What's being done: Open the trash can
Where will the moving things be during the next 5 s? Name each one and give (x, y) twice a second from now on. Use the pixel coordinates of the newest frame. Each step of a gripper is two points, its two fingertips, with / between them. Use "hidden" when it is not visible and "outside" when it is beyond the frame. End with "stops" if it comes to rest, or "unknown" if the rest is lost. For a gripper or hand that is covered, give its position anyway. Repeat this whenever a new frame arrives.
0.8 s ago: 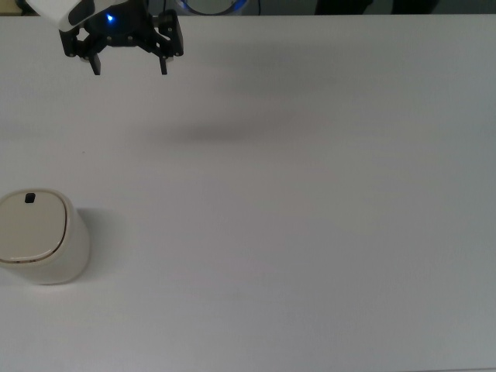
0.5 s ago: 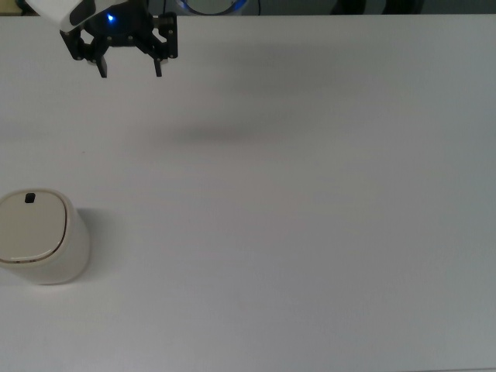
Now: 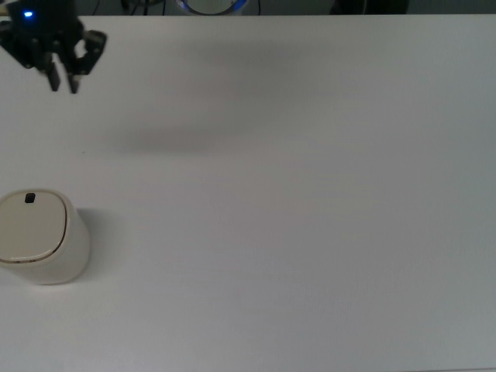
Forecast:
cream trash can lid: (28, 226) (28, 226) (28, 227) (23, 231) (18, 237) (17, 242) stops
gripper: (61, 90)/(82, 93) (22, 161)/(22, 161) (25, 217)/(26, 217) (20, 215)/(21, 215) (32, 146)/(47, 150) (76, 97)/(123, 103) (92, 95)/(152, 100) (103, 94)/(163, 97) stops

